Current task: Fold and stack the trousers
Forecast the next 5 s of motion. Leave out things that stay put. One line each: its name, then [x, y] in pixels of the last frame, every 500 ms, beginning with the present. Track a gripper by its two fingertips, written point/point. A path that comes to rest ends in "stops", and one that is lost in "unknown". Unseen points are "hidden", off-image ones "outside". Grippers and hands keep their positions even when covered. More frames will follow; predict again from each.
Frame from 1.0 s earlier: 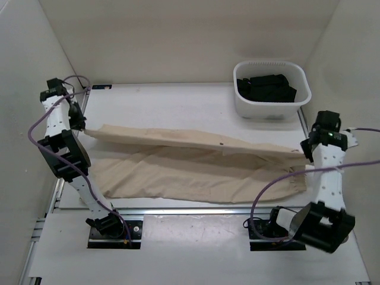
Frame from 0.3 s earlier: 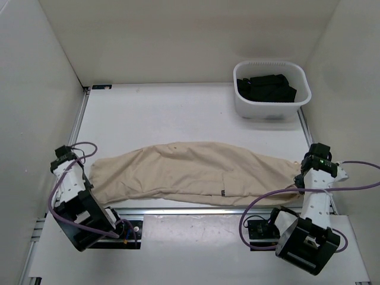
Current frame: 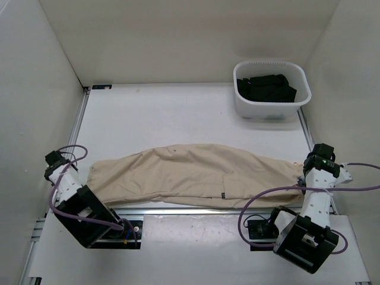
beige trousers: [197, 177] [197, 181] [197, 175] [196, 168] [196, 156] [196, 156] [194, 155] [180, 157] [172, 158] [170, 159] [167, 160]
robot's left gripper: [74, 204]/[76, 203] [68, 198]/[70, 197] [53, 165]/[67, 157] [96, 193]/[109, 192] [93, 167]/[105, 166] [97, 169]/[109, 168] [97, 170]/[110, 170] [103, 170]/[116, 170] [102, 168]/[115, 169] [101, 167]/[114, 169] [93, 162]/[108, 163]
robot's right gripper: [306, 194]/[306, 194] [309, 188]/[312, 193] [294, 155]/[305, 166] [265, 183]/[270, 188] [264, 149]/[275, 161] [287, 154]/[298, 171] [286, 162]/[286, 162] [278, 126]/[278, 126] [187, 144]/[188, 144] [154, 166]/[168, 156] [201, 154]/[221, 154]

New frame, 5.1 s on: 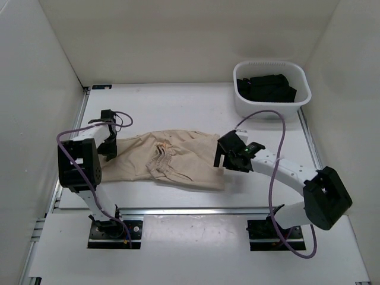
beige trousers: [167, 159] [166, 159] [199, 160] [231, 156] [223, 155] [217, 153] [216, 153] [213, 153] [201, 156] stops
robot's left gripper: [92, 159]/[106, 160] [82, 159]/[98, 159] [80, 151]/[98, 150] [83, 155]/[101, 153] [84, 157]/[102, 156] [93, 155]/[111, 152] [161, 137]/[176, 139] [178, 163]/[179, 163] [164, 169]/[168, 170] [146, 155]/[160, 159] [62, 132]/[85, 126]
robot's right gripper: [217, 163]/[237, 167] [214, 172]/[219, 174] [264, 163]/[264, 163] [214, 142]/[214, 142] [191, 153]/[191, 153] [191, 153]/[208, 153] [235, 168]/[248, 179] [242, 174]/[244, 176] [231, 168]/[231, 168] [243, 148]/[260, 155] [275, 138]/[298, 147]

